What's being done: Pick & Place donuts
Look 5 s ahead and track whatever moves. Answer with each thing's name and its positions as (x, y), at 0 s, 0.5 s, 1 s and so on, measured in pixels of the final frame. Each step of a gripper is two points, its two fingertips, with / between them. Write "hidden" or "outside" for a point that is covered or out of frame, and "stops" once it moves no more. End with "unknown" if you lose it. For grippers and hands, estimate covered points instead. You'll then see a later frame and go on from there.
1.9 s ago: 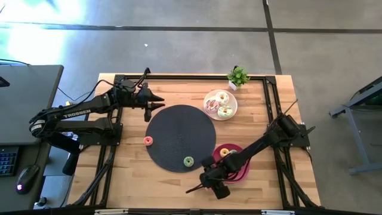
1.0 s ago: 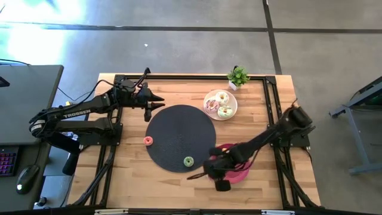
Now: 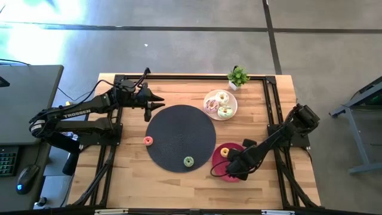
robot's left gripper: (164, 100)/(165, 104) (164, 100)/(165, 104) (164, 99)/(165, 103) (169, 110)/(168, 114) (189, 136)/(188, 141) (218, 153)/(217, 157) (228, 159)/(227, 164) (227, 159)/(227, 163) (206, 141)/(206, 144) (177, 128)/(177, 131) (162, 126)/(162, 129)
robot's right gripper: (243, 159)/(243, 158) (240, 162)/(242, 157) (239, 164)/(241, 156) (241, 163)/(242, 155) (239, 162)/(241, 154) (236, 161)/(238, 152) (231, 161)/(233, 153) (231, 163)/(233, 155) (226, 161)/(228, 153) (194, 168)/(194, 159) (189, 167)/(188, 159)

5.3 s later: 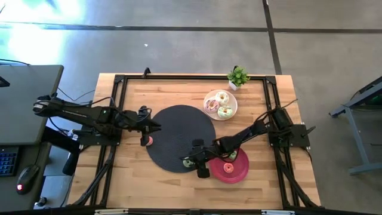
light green donut: (189, 161) (188, 163) (192, 160) (198, 154) hidden hidden hidden hidden hidden hidden hidden
robot's left gripper: (161, 126)/(161, 128) (161, 126)/(161, 128) (161, 126)/(161, 128) (161, 125)/(161, 128) (161, 125)/(161, 128) (157, 130)/(157, 133) (152, 133)/(152, 136) (147, 138)/(147, 144) (148, 143)/(148, 149) (152, 145)/(152, 147) (164, 150)/(163, 150)
robot's right gripper: (190, 166)/(189, 160) (191, 170)/(190, 166) (190, 162)/(190, 161) (213, 154)/(213, 154) (220, 165)/(220, 164) (220, 166)/(220, 161) (217, 167)/(218, 158) (204, 160)/(204, 151) (202, 154)/(202, 145) (199, 152)/(199, 143) (190, 157)/(187, 149)

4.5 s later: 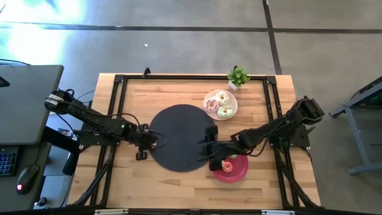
small pink donut: hidden hidden hidden (177, 155) (179, 155) (182, 151) (188, 146) (205, 153) (223, 159) (236, 164) (236, 167)
robot's left gripper: (152, 145)/(152, 147) (164, 150)/(163, 150) (172, 156)/(172, 156) (177, 157)/(176, 157) (179, 155)/(179, 156) (180, 153)/(179, 155) (179, 143)/(179, 150) (179, 139)/(180, 145) (180, 136)/(180, 142) stops
robot's right gripper: (199, 152)/(199, 143) (190, 157)/(187, 149) (181, 158)/(178, 152) (181, 160)/(178, 154) (181, 158)/(178, 154) (180, 155)/(179, 153) (188, 148)/(187, 147) (230, 161)/(230, 160) (234, 167)/(234, 166) (237, 166)/(236, 164) (236, 170)/(235, 165)

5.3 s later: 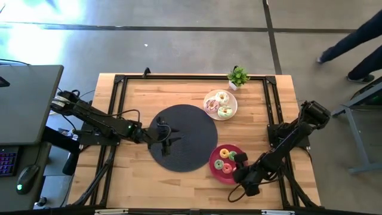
robot's left gripper: (179, 131)/(181, 137) (165, 121)/(166, 129) (134, 105)/(135, 111) (143, 113)/(144, 120) (149, 118)/(150, 125) (151, 123)/(151, 130) stops
robot's right gripper: (237, 181)/(235, 173) (239, 177)/(236, 170) (246, 149)/(245, 142) (252, 144)/(250, 138) (249, 137)/(249, 131) (245, 132)/(246, 126) stops

